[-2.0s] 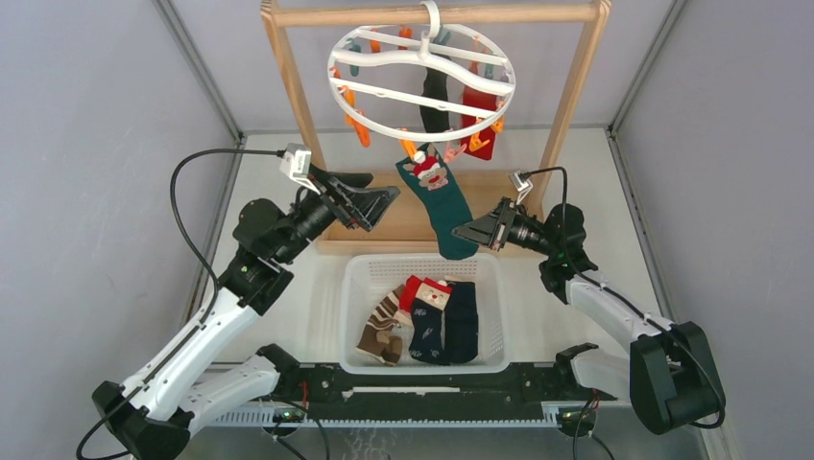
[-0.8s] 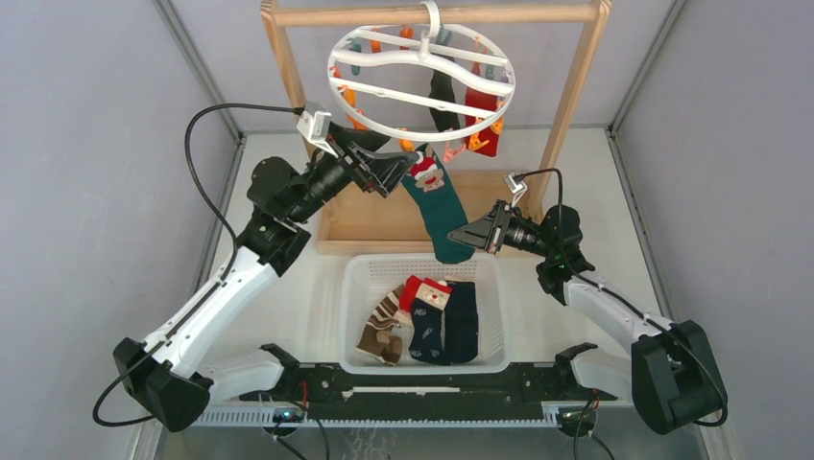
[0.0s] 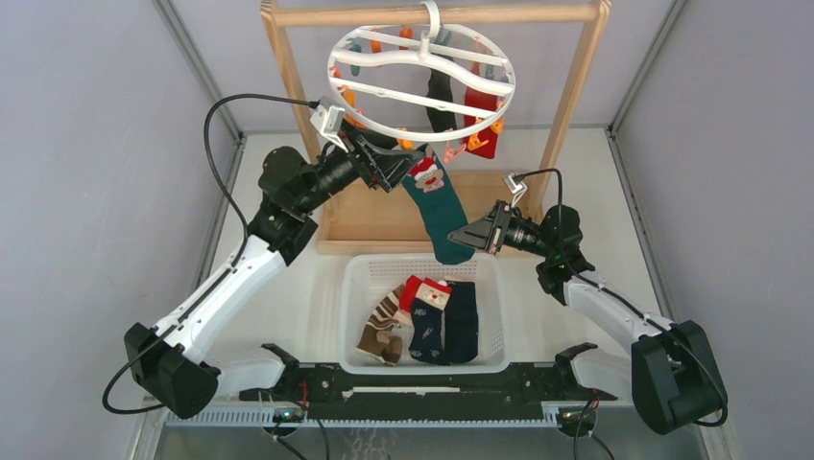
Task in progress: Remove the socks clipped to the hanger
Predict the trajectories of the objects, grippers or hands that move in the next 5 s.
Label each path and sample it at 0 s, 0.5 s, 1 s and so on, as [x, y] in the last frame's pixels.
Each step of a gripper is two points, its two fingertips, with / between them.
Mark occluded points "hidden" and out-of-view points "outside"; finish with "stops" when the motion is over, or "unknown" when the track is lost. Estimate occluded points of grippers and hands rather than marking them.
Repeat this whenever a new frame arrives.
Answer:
robot's left gripper: [402, 136]/[421, 152] [403, 128]/[419, 142] [403, 130]/[419, 143] [402, 131]/[417, 141] [404, 133]/[416, 141] [407, 136]/[413, 139] [408, 133]/[413, 136] [406, 134]/[415, 140] [399, 129]/[417, 141] [399, 129]/[411, 138] [402, 132]/[408, 136]

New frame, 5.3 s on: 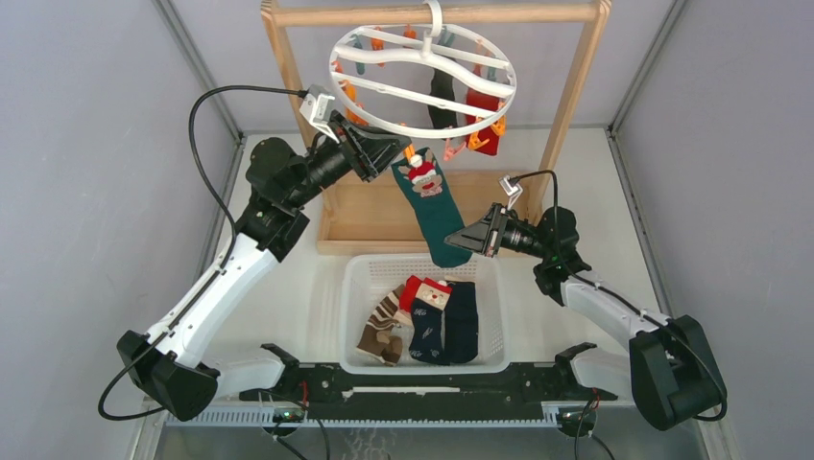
green reindeer sock: [434, 208] [432, 208] [429, 217] [445, 260] [449, 270] [451, 288] [452, 302] [453, 310] [454, 316] [460, 318] [466, 320]
black sock: [443, 94] [439, 94] [448, 92] [442, 91] [447, 94] [447, 105] stops
robot's left gripper: [403, 133]/[409, 137] [403, 134]/[407, 138] [401, 136]/[406, 139] [401, 136]/[405, 139] [397, 137]/[403, 140] [385, 148]/[410, 161] [376, 166]/[403, 181] [365, 188]/[391, 204] [362, 193]/[388, 209] [363, 195]/[389, 211] [370, 198]/[396, 214]
robot's right gripper: [444, 238]/[444, 238] [444, 239]/[444, 239] [441, 251]/[441, 251] [439, 260]/[439, 260] [443, 264]/[443, 264] [441, 279]/[441, 279] [439, 295]/[439, 295] [442, 306]/[442, 306] [445, 313]/[446, 312] [448, 319]/[463, 312] [452, 323]/[478, 311]

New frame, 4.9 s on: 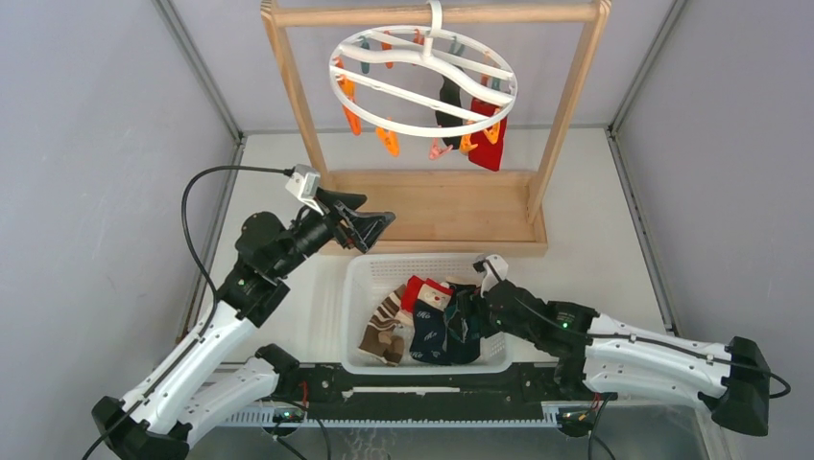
red Santa sock: [487, 132] [491, 130] [487, 132] [490, 130] [489, 132] [490, 131] [491, 138] [493, 168] [482, 164] [479, 163] [490, 172]
black sock: [450, 108] [455, 106] [448, 108] [456, 106] [451, 108] [454, 106] [461, 114] [501, 121] [502, 111] stops
robot's left gripper: [367, 197]/[393, 213] [375, 201]/[401, 217] [391, 193]/[421, 208] [417, 162]/[456, 175] [413, 141]/[456, 151] [428, 131]/[453, 137] [407, 123]/[430, 126] [359, 118]/[381, 118] [340, 112]/[361, 111] [324, 109]/[345, 106] [321, 107]/[341, 103]
robot's right gripper: [450, 323]/[474, 312] [462, 319]/[491, 307] [483, 302]/[512, 296] [481, 302]/[511, 296] [478, 304]/[505, 298] [476, 307]/[501, 301] [475, 306]/[500, 300] [474, 305]/[499, 299] [474, 305]/[498, 299] [474, 305]/[499, 299] [478, 301]/[504, 294]

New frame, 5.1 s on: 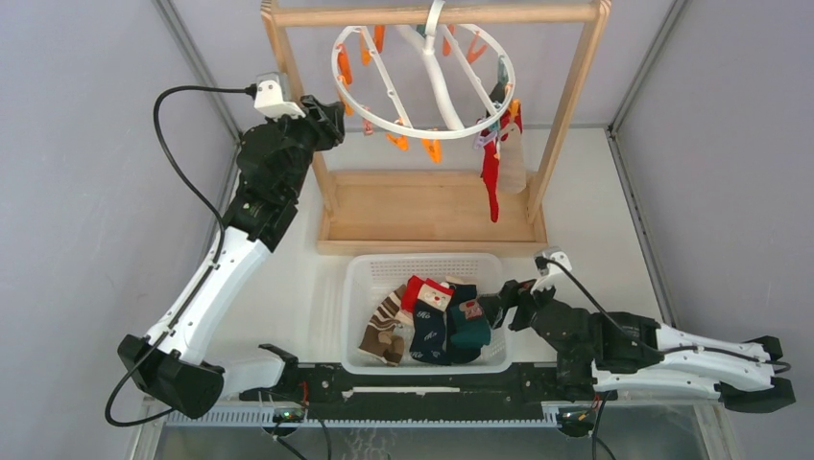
red Santa sock: [491, 173] [485, 158] [490, 153] [493, 152] [494, 151] [488, 152] [485, 159] [485, 176] [479, 193] [455, 210] [429, 219]
beige and red sock: [511, 151] [502, 138] [502, 138] [502, 138] [503, 137] [501, 138] [502, 141] [501, 144] [501, 153] [496, 172] [474, 186]
black sock: [501, 109] [494, 109] [485, 118] [483, 120] [484, 120] [485, 115] [488, 113] [490, 112] [499, 115] [512, 129] [504, 152]
robot's left gripper: [321, 106]/[341, 103] [309, 105]/[340, 100] [294, 116]/[333, 110] [277, 151]/[312, 148] [287, 193]/[317, 193] [287, 203]/[318, 203] [294, 207]/[325, 206] [306, 207]/[337, 206] [319, 206]/[350, 207] [327, 207]/[358, 208] [328, 204]/[359, 206]
robot's right gripper: [480, 296]/[507, 289] [510, 227]/[543, 228] [500, 200]/[530, 199] [492, 182]/[520, 181] [486, 174]/[509, 173] [490, 173]/[490, 173] [477, 180]/[477, 180] [479, 198]/[479, 198] [468, 218]/[468, 218] [443, 241]/[443, 241] [421, 258]/[421, 258]

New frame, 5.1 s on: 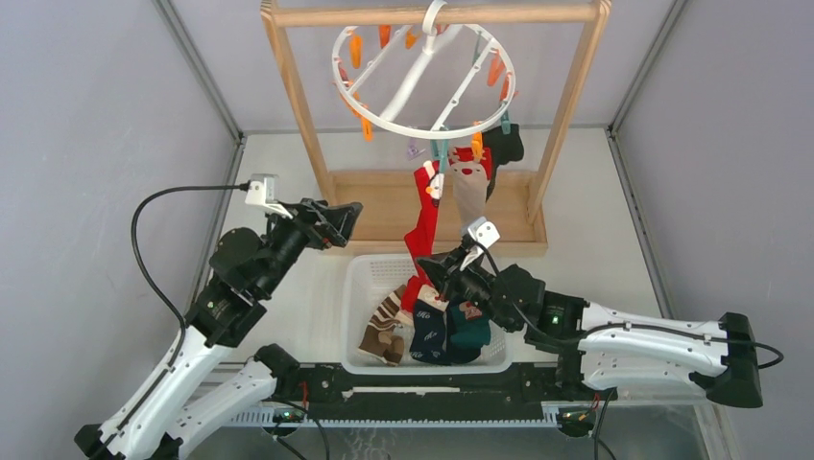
red Santa sock: [425, 221] [415, 222] [418, 220] [402, 213] [373, 210] [371, 207] [362, 200] [385, 188] [405, 182] [416, 190] [420, 188]
beige and red sock: [471, 188] [462, 186] [463, 189] [462, 179] [436, 186] [444, 185] [426, 180] [430, 182] [436, 181] [442, 185] [446, 185]
black sock: [502, 156] [495, 159] [496, 161] [495, 157] [473, 177] [482, 172] [464, 178] [468, 180] [475, 174] [480, 172] [482, 168]
robot's left gripper: [329, 201]/[360, 203] [342, 186]/[373, 191] [355, 182]/[387, 188] [340, 189]/[371, 195] [308, 201]/[340, 204] [311, 209]/[344, 212] [295, 216]/[327, 216] [295, 216]/[328, 215] [305, 213]/[338, 213] [336, 215]/[369, 218] [363, 224]/[397, 231]
robot's right gripper: [418, 258]/[418, 258] [407, 258]/[407, 258] [412, 254]/[412, 254] [387, 245]/[387, 245] [354, 237]/[354, 237] [351, 236]/[351, 236] [327, 225]/[327, 225] [341, 244]/[351, 235] [369, 256]/[386, 242] [442, 235]/[464, 225] [455, 220]/[476, 213]

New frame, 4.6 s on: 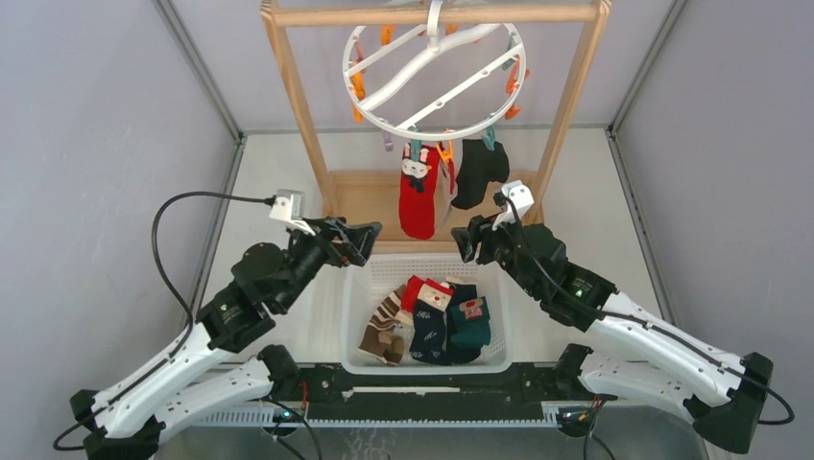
beige and red sock: [444, 187] [446, 184] [450, 185] [453, 185] [459, 189] [456, 196] [450, 203] stops
robot's left gripper: [347, 218]/[380, 223] [363, 223]/[397, 230] [365, 226]/[399, 233] [365, 228]/[400, 235] [374, 232]/[409, 241] [397, 239]/[432, 252] [410, 238]/[445, 253] [417, 230]/[452, 248] [424, 236]/[452, 258] [430, 234]/[451, 255] [440, 243]/[442, 245]
robot's right gripper: [454, 230]/[475, 222] [453, 213]/[473, 206] [446, 201]/[461, 196] [456, 183]/[457, 183] [456, 190]/[456, 190] [452, 208]/[452, 208] [446, 220]/[446, 220] stops

